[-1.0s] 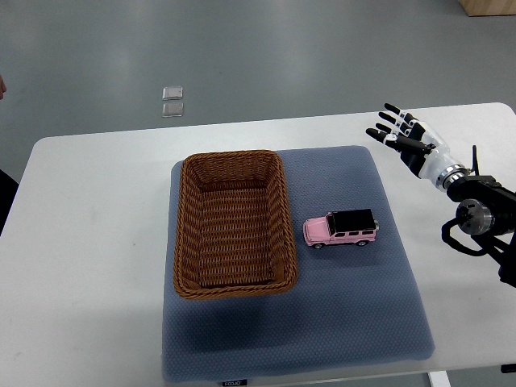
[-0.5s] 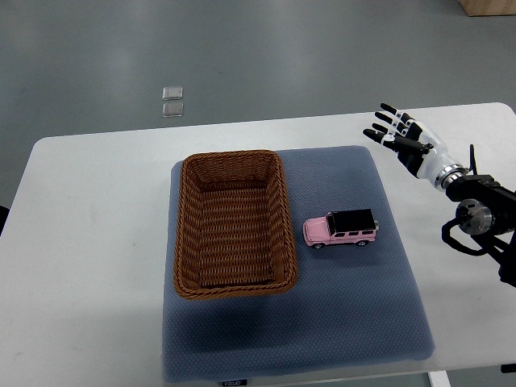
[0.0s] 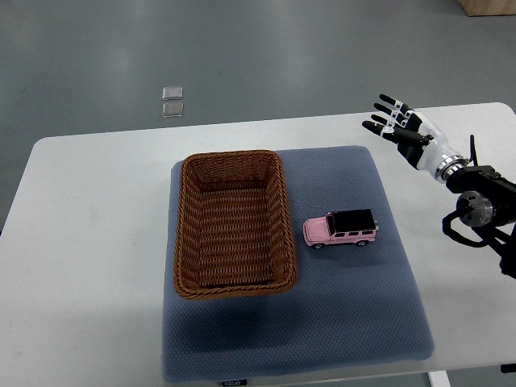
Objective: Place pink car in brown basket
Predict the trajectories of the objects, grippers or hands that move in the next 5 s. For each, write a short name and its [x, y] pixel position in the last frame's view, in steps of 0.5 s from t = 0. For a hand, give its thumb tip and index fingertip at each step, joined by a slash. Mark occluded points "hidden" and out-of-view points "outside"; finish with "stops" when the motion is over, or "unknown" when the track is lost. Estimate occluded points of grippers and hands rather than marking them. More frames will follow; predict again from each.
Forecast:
pink toy car: [341, 229] [341, 229] [341, 229] [341, 229] [341, 230] [340, 231] [339, 233] [346, 204] [308, 180] [247, 196] [233, 220]
white and black robot hand: [364, 124]/[381, 97] [353, 135]/[365, 101] [342, 148]/[340, 101] [351, 195]/[316, 151] [360, 227]/[311, 191] [360, 235]/[320, 202] [360, 243]/[328, 214] [366, 210]/[339, 184] [328, 182]/[302, 156] [267, 197]/[239, 169] [257, 211]/[227, 182]

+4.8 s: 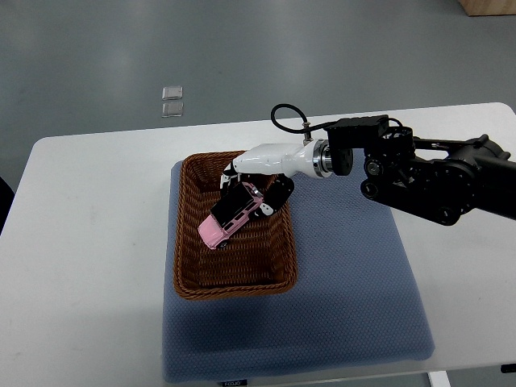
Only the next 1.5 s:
pink toy car: [231, 216] [238, 226] stops
white and black robot hand: [252, 216]/[223, 189] [266, 204]/[235, 172] [327, 116]/[328, 79] [379, 119]/[392, 99]

